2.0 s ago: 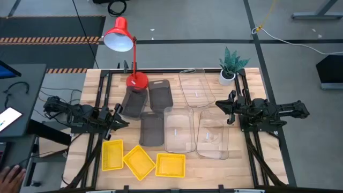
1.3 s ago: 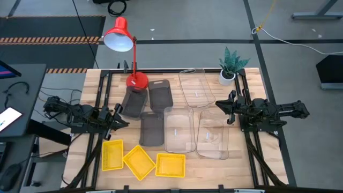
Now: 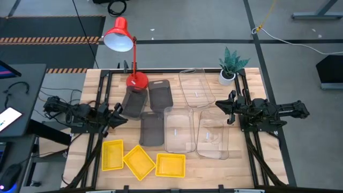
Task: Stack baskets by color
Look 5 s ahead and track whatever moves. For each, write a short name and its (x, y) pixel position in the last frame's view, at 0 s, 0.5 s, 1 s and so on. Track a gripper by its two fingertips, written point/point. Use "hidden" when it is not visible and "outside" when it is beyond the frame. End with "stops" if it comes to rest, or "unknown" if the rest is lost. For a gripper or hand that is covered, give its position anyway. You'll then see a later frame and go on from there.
dark gray basket: (152, 129) (152, 129) (152, 129) (152, 129) (152, 129) (152, 128) (151, 128) (151, 127) (152, 116) (154, 102) (156, 88)
robot's left gripper: (127, 121)/(127, 122) (132, 121)/(132, 121) (140, 130)/(140, 133) (149, 145)/(148, 150) (151, 142)/(152, 149) (153, 144)/(153, 150) (151, 143)/(151, 147) (150, 145)/(150, 145) (148, 145)/(148, 145) (150, 127)/(150, 128) (156, 106)/(156, 106)

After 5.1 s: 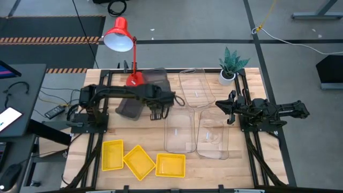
dark gray basket: (156, 85) (158, 86) (159, 89) (159, 91) (160, 92) stops
dark gray basket: (131, 103) (131, 103) (131, 103) (131, 103) (131, 103) (131, 103) (131, 103) (132, 104) (126, 102) (140, 90) (151, 85)
robot's left gripper: (157, 104)/(157, 104) (161, 105)/(161, 105) (159, 107)/(159, 107) (160, 105)/(160, 110) (152, 104)/(153, 110) (136, 112)/(136, 116) (128, 113)/(128, 119) (126, 116)/(126, 120) (127, 117)/(127, 117) (144, 107)/(144, 107) (158, 99)/(158, 99)

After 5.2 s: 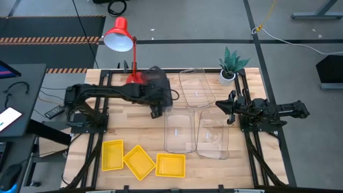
dark gray basket: (155, 84) (156, 87) (154, 88) (153, 91) stops
robot's left gripper: (159, 101)/(159, 101) (159, 106)/(159, 106) (157, 105)/(157, 105) (157, 106)/(157, 108) (158, 99)/(159, 107) (157, 118)/(157, 124) (150, 143)/(151, 149) (151, 167)/(153, 172) (147, 173)/(151, 177) (146, 172)/(150, 175) (146, 172)/(148, 174)

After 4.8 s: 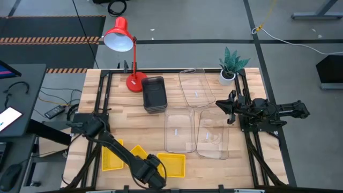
yellow basket: (113, 155) (111, 154) (110, 154) (110, 154) (112, 154) (118, 154) (121, 154) stops
yellow basket: (139, 162) (138, 160) (127, 149) (111, 152) (110, 153) (118, 154) (121, 154) stops
robot's left gripper: (146, 172)/(148, 175) (145, 172)/(145, 172) (132, 163)/(132, 163) (114, 168)/(114, 168) (111, 167)/(111, 167) (121, 165)/(122, 168) (120, 161)/(124, 169) (143, 165)/(146, 172) (154, 163)/(160, 166) (154, 163)/(161, 167) (157, 163)/(160, 164)

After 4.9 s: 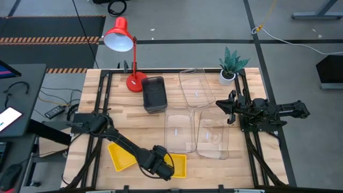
yellow basket: (171, 166) (161, 169) (143, 167) (121, 160) (121, 155) (124, 155) (123, 154) (123, 153) (123, 152) (126, 152) (126, 152)
robot's left gripper: (157, 163)/(160, 165) (151, 160)/(151, 160) (136, 157)/(136, 157) (111, 143)/(111, 143) (116, 142)/(117, 142) (113, 140)/(116, 144) (111, 138)/(113, 143) (112, 141)/(112, 142) (111, 141)/(111, 141) (115, 144)/(115, 144) (114, 146)/(115, 146)

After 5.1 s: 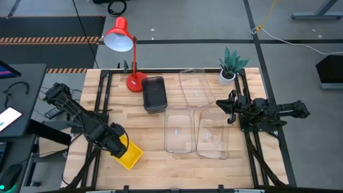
clear plastic basket: (180, 130) (180, 130) (180, 130) (180, 130) (180, 130) (181, 128) (185, 124) stops
robot's left gripper: (114, 145)/(115, 147) (115, 138)/(120, 144) (141, 125)/(143, 131) (156, 149)/(155, 154) (159, 153)/(159, 158) (166, 146)/(165, 151) (168, 145)/(168, 152) (168, 144)/(168, 151) (171, 145)/(171, 152) (182, 129)/(181, 136) (176, 123)/(176, 129)

